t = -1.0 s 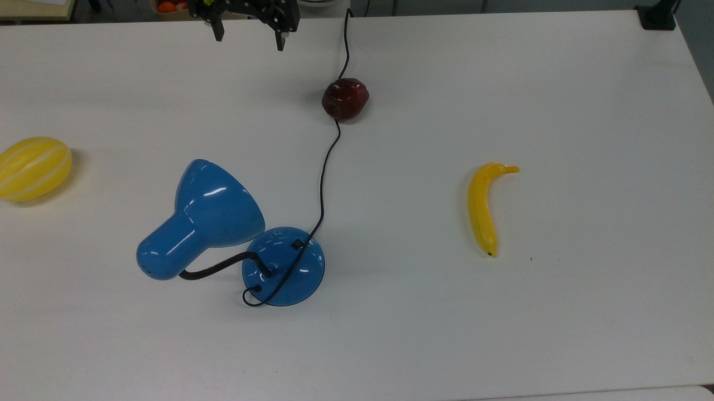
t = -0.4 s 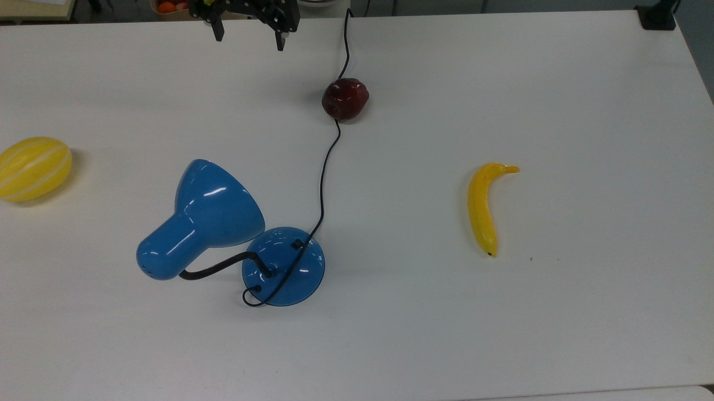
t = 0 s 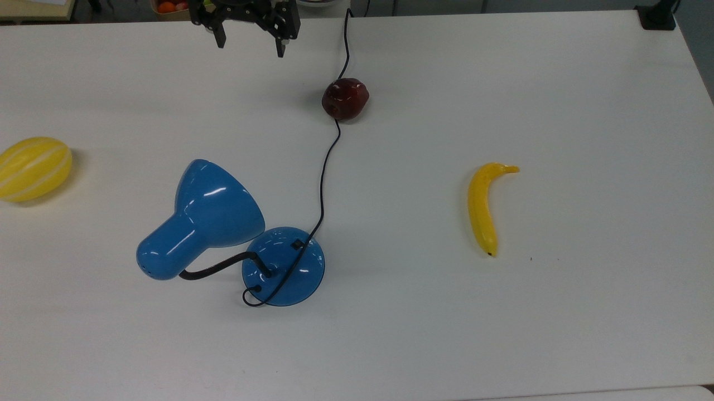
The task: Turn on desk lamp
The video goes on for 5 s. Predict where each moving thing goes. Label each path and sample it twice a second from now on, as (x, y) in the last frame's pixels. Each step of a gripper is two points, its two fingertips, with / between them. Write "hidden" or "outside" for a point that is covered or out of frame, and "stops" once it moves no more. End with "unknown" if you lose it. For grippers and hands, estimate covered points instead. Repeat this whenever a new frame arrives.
gripper: (226, 46)/(280, 53) (252, 75)/(259, 76) (263, 120)/(264, 120) (266, 182)/(266, 182) (278, 223)/(278, 224) (285, 237)/(286, 237) (294, 241)/(295, 242) (295, 246)/(295, 246) (294, 248)/(295, 249) (288, 233)/(289, 234) (277, 154)/(278, 155)

